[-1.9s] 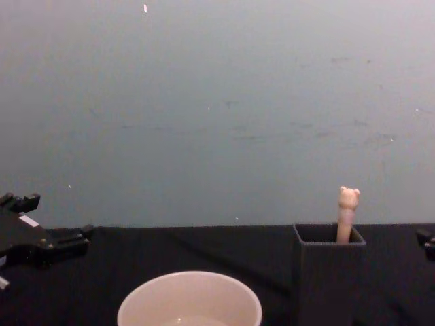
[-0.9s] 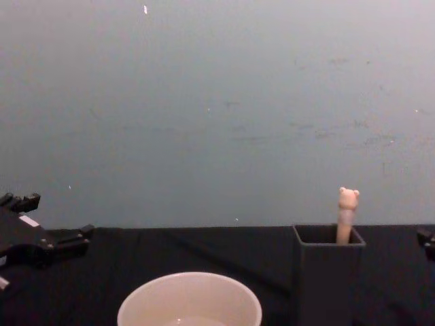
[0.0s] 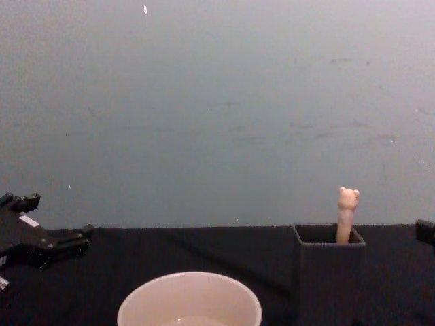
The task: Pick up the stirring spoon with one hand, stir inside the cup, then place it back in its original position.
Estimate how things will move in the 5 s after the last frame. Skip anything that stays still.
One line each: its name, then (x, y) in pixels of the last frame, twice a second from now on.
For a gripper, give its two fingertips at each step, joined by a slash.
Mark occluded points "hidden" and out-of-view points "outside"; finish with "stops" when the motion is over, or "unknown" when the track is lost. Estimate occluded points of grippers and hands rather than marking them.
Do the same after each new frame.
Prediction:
metal spoon with bear-shaped beige handle: (341, 259) (341, 259) (341, 259) (341, 259) (341, 259) (341, 259) (341, 259) (342, 256) (344, 254) (345, 252) (347, 225)
robot's right gripper: (423, 229)/outside (386, 229)/(427, 200) (349, 218)/(390, 194) (332, 212)/(373, 191) (326, 210)/(367, 190) (326, 210)/(367, 191) (331, 207)/(361, 193) (342, 202)/(353, 197) (343, 202)/(353, 197) (342, 195)/(351, 191) (348, 162)/(357, 159)

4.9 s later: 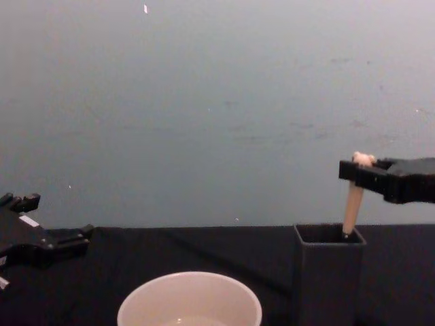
metal spoon with bear-shaped beige handle: (347, 230) (349, 204) (345, 165) (321, 157) (292, 168) (254, 206) (225, 247) (213, 282) (191, 293) (168, 286) (183, 273)
robot's right gripper: (346, 169)/(356, 166) (351, 144)/(361, 142) (351, 100)/(360, 100) (337, 76)/(347, 76) (294, 98)/(304, 98) (254, 133)/(265, 131) (218, 175)/(229, 170) (202, 212)/(212, 205) (180, 225)/(191, 218) (152, 220)/(164, 213) (159, 205)/(170, 200)

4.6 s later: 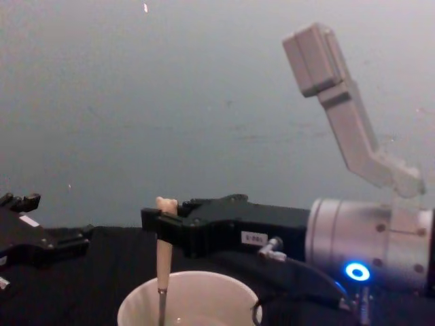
metal spoon with bear-shaped beige handle: (163, 285) (188, 270) (218, 272) (218, 294) (187, 301) (183, 288) (202, 269) (226, 271) (221, 287) (195, 290) (182, 280)
robot's right gripper: (150, 217)/(162, 211) (168, 202)/(180, 197) (205, 208)/(216, 202) (216, 224)/(226, 217) (177, 239)/(188, 231) (156, 221)/(168, 214) (187, 205)/(198, 200) (225, 209)/(235, 203) (221, 219)/(231, 213) (175, 226)/(187, 219) (167, 215)/(179, 209)

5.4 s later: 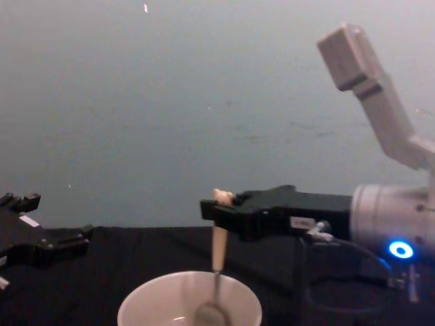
metal spoon with bear-shaped beige handle: (217, 269) (233, 289) (200, 307) (174, 281) (196, 266) (215, 271) (218, 251) (238, 205) (274, 166) (304, 156) (325, 161)
robot's right gripper: (208, 208)/(218, 203) (227, 223)/(237, 216) (195, 239)/(206, 231) (166, 216)/(178, 209) (189, 206)/(200, 200) (209, 208)/(219, 202) (212, 192)/(223, 187) (234, 140)/(244, 138) (282, 100)/(293, 100) (327, 78)/(337, 79) (356, 70)/(366, 72)

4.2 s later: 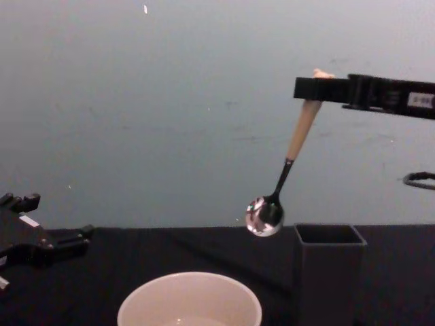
metal spoon with bear-shaped beige handle: (292, 153) (312, 158) (333, 163) (353, 167) (345, 206) (339, 235) (336, 256) (335, 262) (336, 263) (336, 263) (341, 259)
robot's right gripper: (302, 89)/(312, 90) (342, 70)/(352, 72) (361, 77)/(371, 78) (364, 103)/(374, 102) (349, 146)/(359, 144) (338, 181)/(347, 177) (333, 202)/(342, 197) (332, 209)/(342, 205) (334, 209)/(343, 205) (332, 210)/(343, 205) (320, 214)/(351, 200)

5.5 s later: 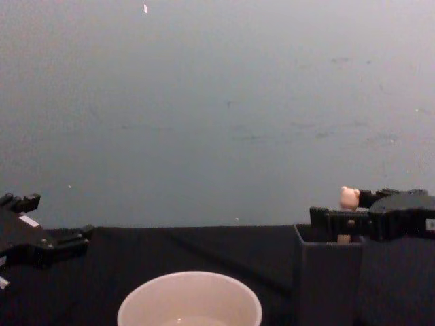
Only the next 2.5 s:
robot's right gripper: (316, 217)/(357, 198) (357, 131)/(410, 123) (394, 183)/outside (397, 238)/outside stops

